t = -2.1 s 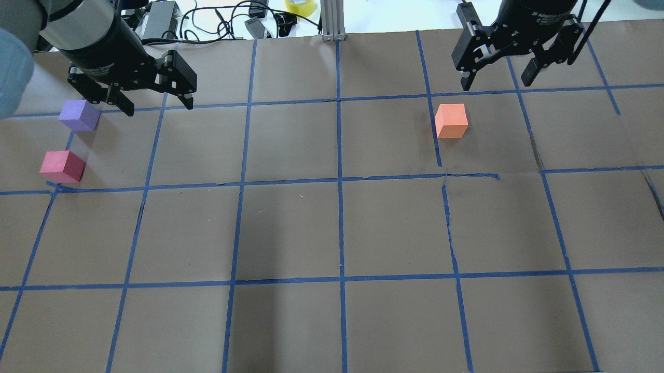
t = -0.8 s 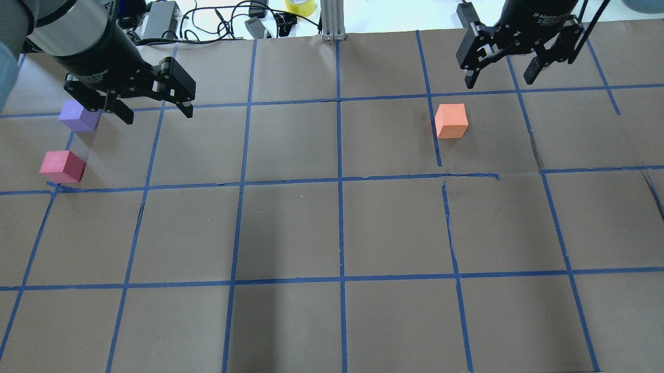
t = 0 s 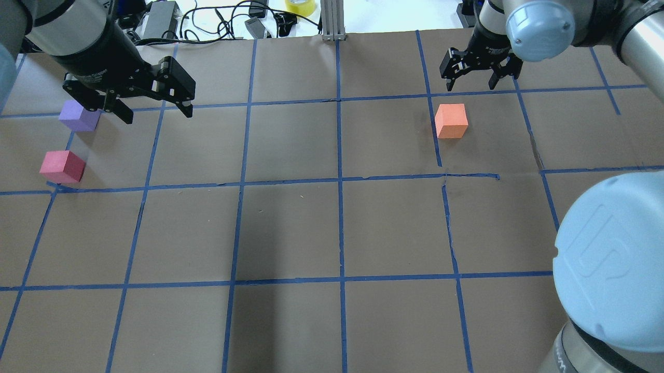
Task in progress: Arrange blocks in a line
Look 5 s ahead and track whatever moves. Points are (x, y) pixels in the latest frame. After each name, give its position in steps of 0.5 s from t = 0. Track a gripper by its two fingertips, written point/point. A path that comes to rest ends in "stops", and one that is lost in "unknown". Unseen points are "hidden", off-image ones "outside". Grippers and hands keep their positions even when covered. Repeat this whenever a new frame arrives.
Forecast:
orange block: (451, 121) (451, 121) (451, 121) (451, 121) (403, 114) (353, 119) (331, 133) (323, 138) stops
robot's right gripper: (451, 88)/(491, 87) (444, 106)/(480, 106) (439, 118)/(473, 118) (440, 118)/(463, 118) (402, 109)/(423, 109) (334, 117)/(355, 118) (316, 132)/(336, 134) (316, 135)/(336, 135) (318, 134)/(338, 134) (317, 136)/(340, 136) (311, 126)/(346, 126)

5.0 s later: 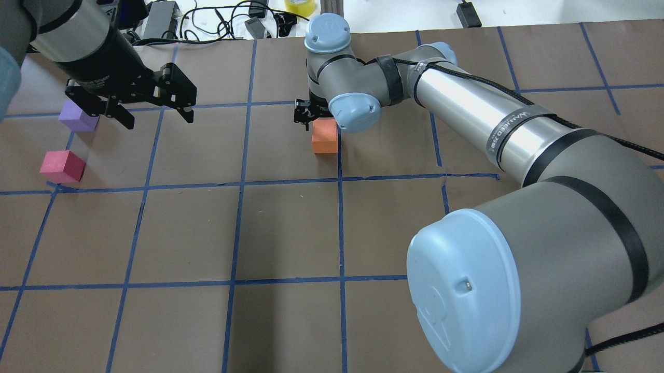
robot's left gripper: (136, 125)/(190, 119) (138, 121)/(190, 114) (169, 105)/(214, 97) (226, 91)/(267, 82) (264, 100)/(301, 92) (277, 111)/(313, 102) (296, 120)/(330, 114) (302, 124)/(337, 123) (305, 124)/(339, 125) (306, 132)/(339, 133) (309, 136)/(340, 136)
robot's right gripper: (311, 127)/(346, 127) (334, 105)/(373, 106) (395, 74)/(441, 75) (446, 66)/(497, 67) (451, 67)/(503, 69) stops

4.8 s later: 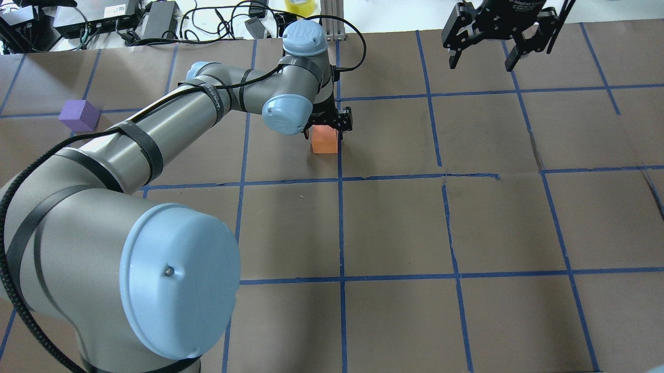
orange block: (325, 137) (323, 136) (297, 124) (218, 105) (139, 108) (85, 115) (67, 118) (59, 121) (55, 126) stops
robot's left gripper: (308, 136)/(341, 136) (315, 138)/(334, 137) (289, 125)/(309, 123) (214, 106)/(235, 101) (129, 110)/(150, 104) (79, 119)/(99, 114) (63, 121)/(82, 117) (56, 123)/(75, 121) (52, 128)/(70, 127) stops

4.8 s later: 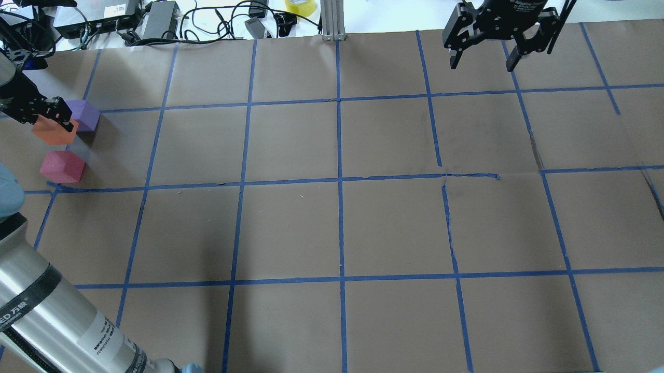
orange block: (55, 128) (61, 132) (67, 135) (70, 137) stops
robot's left gripper: (51, 131)/(70, 129) (56, 133)/(74, 133) (63, 137)/(81, 136) (66, 140)/(84, 139) (67, 141)/(85, 140) (69, 141)/(86, 141) (66, 141)/(88, 140) (40, 127)/(74, 126) outside/(21, 100) outside/(50, 74) (91, 78)/(149, 71)

